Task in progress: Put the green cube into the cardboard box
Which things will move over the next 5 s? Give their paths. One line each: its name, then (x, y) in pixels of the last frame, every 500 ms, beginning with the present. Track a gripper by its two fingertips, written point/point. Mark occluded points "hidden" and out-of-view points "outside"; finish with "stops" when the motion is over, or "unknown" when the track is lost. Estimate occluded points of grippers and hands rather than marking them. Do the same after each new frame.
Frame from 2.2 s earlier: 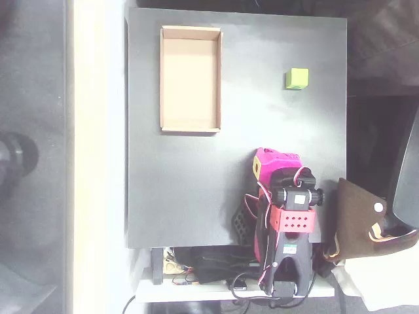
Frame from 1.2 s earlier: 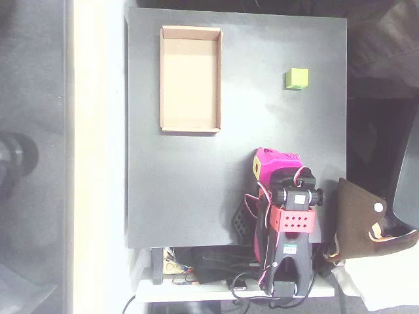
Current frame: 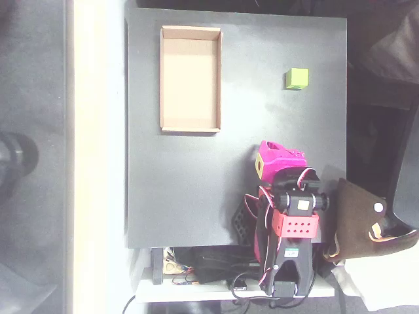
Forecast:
gripper: (266, 143)/(266, 143) (286, 113)/(286, 113) (310, 59)/(310, 59) (349, 23)/(349, 23) (340, 35)/(340, 35) (331, 38)/(340, 42) (317, 56)/(345, 67) (291, 64)/(318, 70) (284, 74)/(309, 81) (282, 81)/(307, 87) (280, 80)/(305, 86)

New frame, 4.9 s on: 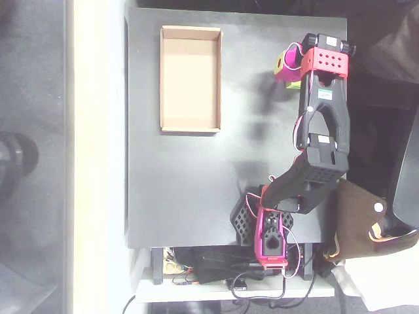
green cube: (297, 78) (295, 79) (294, 79) (307, 62) (324, 41) (290, 30) (236, 36) (200, 50) (187, 54) hidden hidden
gripper: (280, 80)/(305, 86) (283, 81)/(297, 85) (284, 81)/(296, 85) (294, 67)/(307, 71) (313, 40)/(327, 44) (279, 30)/(296, 30) (215, 43)/(232, 38) (193, 60)/(208, 54) (179, 62)/(192, 56) (176, 75)/(188, 69) (186, 92)/(197, 85)

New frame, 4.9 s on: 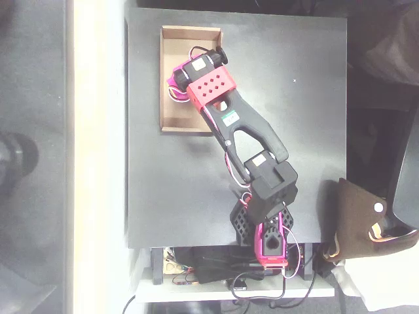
gripper: (183, 88)/(195, 82) (189, 98)/(200, 92) (189, 100)/(201, 94) (189, 99)/(210, 88) (186, 91)/(208, 80) (183, 66)/(210, 52) (218, 48)/(254, 34) (314, 31)/(352, 34) (339, 51)/(355, 56) (307, 93)/(309, 93) (281, 118)/(281, 118)

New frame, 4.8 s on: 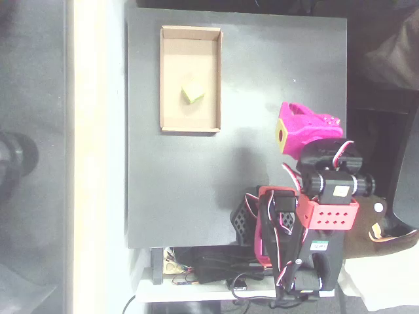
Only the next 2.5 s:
gripper: (288, 104)/(288, 104) (274, 131)/(274, 131) (268, 139)/(268, 139) (263, 148)/(263, 148) stops

